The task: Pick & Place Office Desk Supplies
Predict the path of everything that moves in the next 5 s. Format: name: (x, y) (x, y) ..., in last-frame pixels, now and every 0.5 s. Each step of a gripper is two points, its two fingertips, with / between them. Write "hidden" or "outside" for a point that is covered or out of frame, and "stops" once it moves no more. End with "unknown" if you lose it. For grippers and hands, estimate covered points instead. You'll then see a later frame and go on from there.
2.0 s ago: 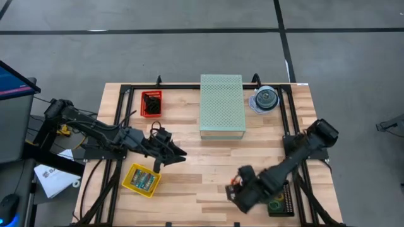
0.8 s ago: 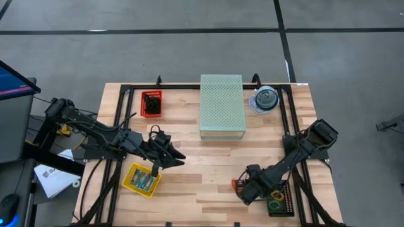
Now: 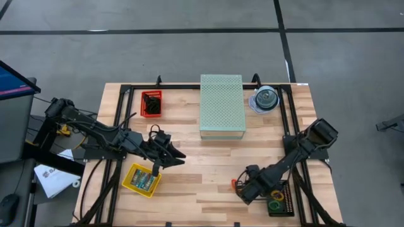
robot's right gripper: (250, 188)/(250, 188) (242, 196)/(242, 195) (281, 196)/(281, 196) (280, 194)/(285, 192) (246, 195)/(253, 194) (228, 181)/(234, 180) (230, 192)/(235, 192) (230, 186)/(235, 186) (234, 180)/(239, 181) stops

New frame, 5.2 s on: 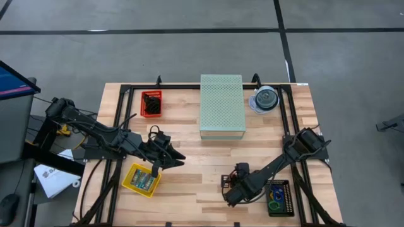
black plastic basket: (279, 198) (279, 198) (279, 198) (279, 198) (279, 198) (279, 198) (279, 198) (279, 198) (278, 198) (274, 197) (256, 185)
robot's left gripper: (186, 158)/(185, 163) (186, 159)/(184, 164) (185, 160)/(184, 165) (185, 160)/(184, 165) (185, 160)/(184, 165) (185, 160)/(184, 165) (171, 186)/(169, 190) (174, 182)/(171, 188) (174, 182)/(171, 188) (175, 181)/(173, 186) (176, 179)/(173, 185)
robot's right gripper: (235, 180)/(239, 180) (237, 181)/(237, 181) (245, 190)/(245, 190) (278, 212)/(278, 212) (289, 210)/(293, 209) (270, 202)/(277, 200) (263, 191)/(270, 190) (264, 194)/(271, 193) (264, 197)/(271, 196) (266, 198)/(267, 198) (242, 195)/(242, 195)

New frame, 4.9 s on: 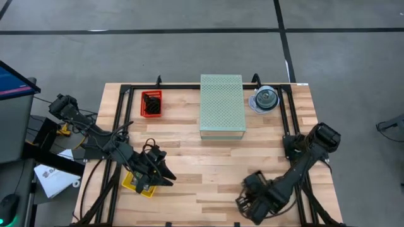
black plastic basket: (263, 190) (228, 165) (228, 113) (227, 86) (225, 89) (225, 88) (224, 85) stops
robot's left gripper: (176, 180)/(173, 185) (175, 180)/(172, 186) (173, 181)/(170, 187) (182, 157)/(181, 162) (188, 135)/(189, 140) stops
robot's right gripper: (250, 196)/(250, 196) (224, 180)/(224, 180) (227, 129)/(227, 129) (225, 99)/(225, 99) (223, 98)/(223, 98) (223, 97)/(223, 97) (224, 91)/(224, 91) (223, 90)/(223, 90) (223, 92)/(223, 92) stops

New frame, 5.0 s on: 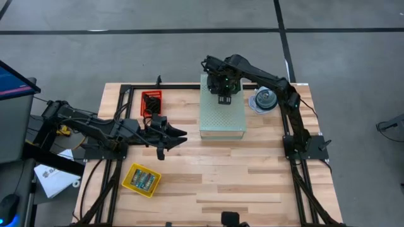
robot's left gripper: (187, 133)/(188, 138) (187, 133)/(188, 139) (173, 148)/(174, 153) (163, 131)/(166, 133) (163, 95)/(167, 98) (156, 95)/(163, 97) (159, 102)/(164, 103) (159, 101)/(164, 101) (159, 101)/(164, 102) (161, 103)/(163, 103) (164, 104)/(164, 104)
robot's right gripper: (222, 94)/(223, 89) (218, 90)/(219, 82) (209, 63)/(216, 59) (211, 71)/(218, 66) (214, 90)/(220, 83) (215, 93)/(221, 86) (215, 94)/(221, 87) (215, 98)/(220, 90) (213, 102)/(218, 94) stops

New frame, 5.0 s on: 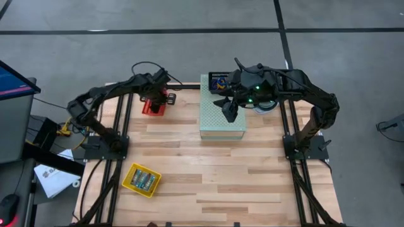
red plastic basket: (155, 102) (170, 118) (187, 119) (183, 121) (169, 117) (157, 113) (151, 110) (157, 109) stops
robot's left gripper: (164, 104)/(164, 104) (172, 116)/(172, 116) (194, 122)/(194, 122) (192, 125)/(192, 125) (179, 122)/(179, 122) (164, 112)/(164, 112) (159, 110)/(159, 110) (162, 105)/(169, 105) (177, 113)/(181, 116) stops
robot's right gripper: (213, 102)/(218, 94) (227, 98)/(232, 90) (233, 97)/(238, 89) stops

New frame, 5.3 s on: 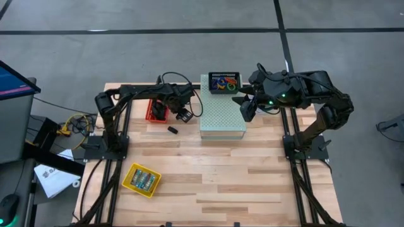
robot's left gripper: (179, 113)/(183, 116) (177, 118)/(180, 121) (178, 115)/(178, 115) (159, 110)/(159, 110) (155, 105)/(161, 108) (166, 115)/(169, 121) (179, 124)/(176, 133) (178, 128)/(174, 136) (176, 130)/(174, 136) (180, 128)/(180, 128) (163, 108)/(163, 108)

